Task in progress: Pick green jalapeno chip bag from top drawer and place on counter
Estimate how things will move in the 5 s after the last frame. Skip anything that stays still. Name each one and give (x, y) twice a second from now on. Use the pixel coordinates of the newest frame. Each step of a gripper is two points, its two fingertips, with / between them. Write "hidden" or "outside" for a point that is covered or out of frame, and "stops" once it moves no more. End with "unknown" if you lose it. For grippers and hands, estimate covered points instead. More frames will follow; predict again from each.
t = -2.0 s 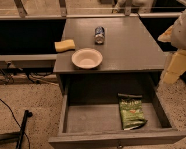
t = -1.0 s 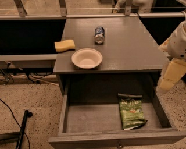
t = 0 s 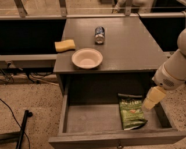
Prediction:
robot gripper: (144, 111)/(144, 103) (140, 112)/(141, 104) (137, 112)/(140, 106) (136, 111)/(140, 109) (136, 111)/(140, 110) (133, 109)/(139, 111) (131, 109)/(139, 113) (131, 112)/(141, 116) (132, 114)/(142, 118) (135, 115)/(142, 117) (139, 113)/(141, 115)

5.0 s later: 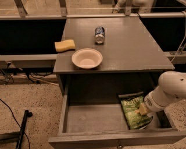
green jalapeno chip bag: (135, 111) (139, 106) (142, 102) (144, 100) (145, 100) (149, 96) (152, 91) (159, 88) (166, 91) (171, 94) (175, 89)
robot gripper: (139, 113)/(141, 115) (141, 106)/(143, 109) (145, 102)/(146, 105) (148, 99)/(149, 103) (149, 99)/(151, 102) (153, 94)/(154, 97) (156, 87)/(158, 91) (163, 83)/(164, 86) (169, 88)/(171, 91) (177, 91)/(178, 94) (182, 86)/(183, 89)

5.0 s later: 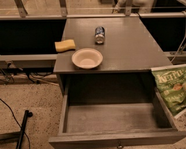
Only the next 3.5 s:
green jalapeno chip bag: (175, 89) (176, 74) (169, 63) (161, 56) (152, 51) (150, 49) (149, 49) (151, 53)
robot gripper: (182, 86)/(183, 89) outside (176, 61)/(177, 64) (167, 53)/(168, 56) (158, 47)/(159, 50) (155, 45)/(156, 48) (154, 45)/(155, 48) (151, 42)/(155, 50)

